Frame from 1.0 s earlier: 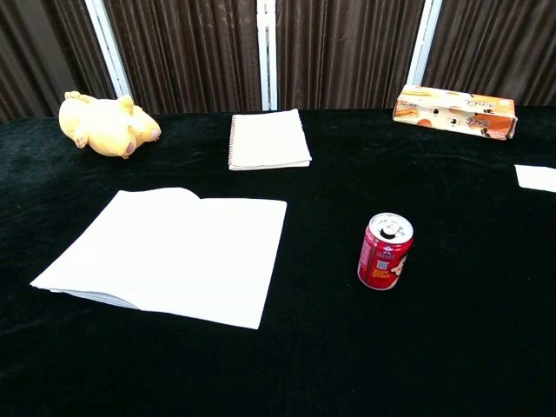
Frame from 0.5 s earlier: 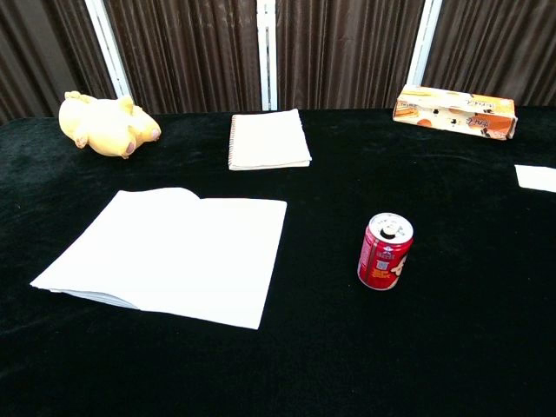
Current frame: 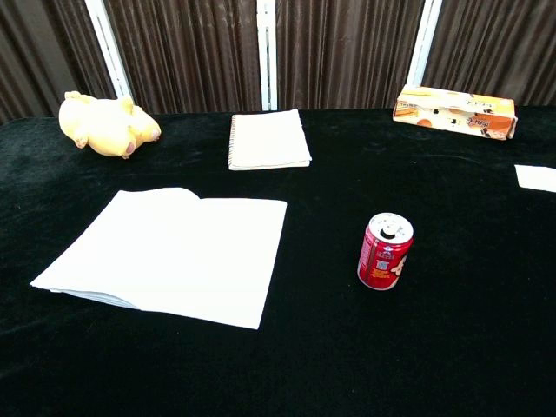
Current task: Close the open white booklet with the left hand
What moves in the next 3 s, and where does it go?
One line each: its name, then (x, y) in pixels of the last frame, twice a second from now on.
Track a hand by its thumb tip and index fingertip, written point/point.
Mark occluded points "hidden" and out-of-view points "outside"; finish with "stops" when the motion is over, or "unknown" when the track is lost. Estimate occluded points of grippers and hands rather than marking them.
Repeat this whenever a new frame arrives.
white booklet: (171, 253) (171, 253) (171, 253) (173, 251) (182, 240) (194, 230) (228, 248)
left robot hand: outside (0, 274)/(12, 175) (48, 304)/(96, 209) (79, 294)/(122, 210) (89, 262)/(132, 195) (111, 227)/(158, 147) (162, 222)/(206, 134)

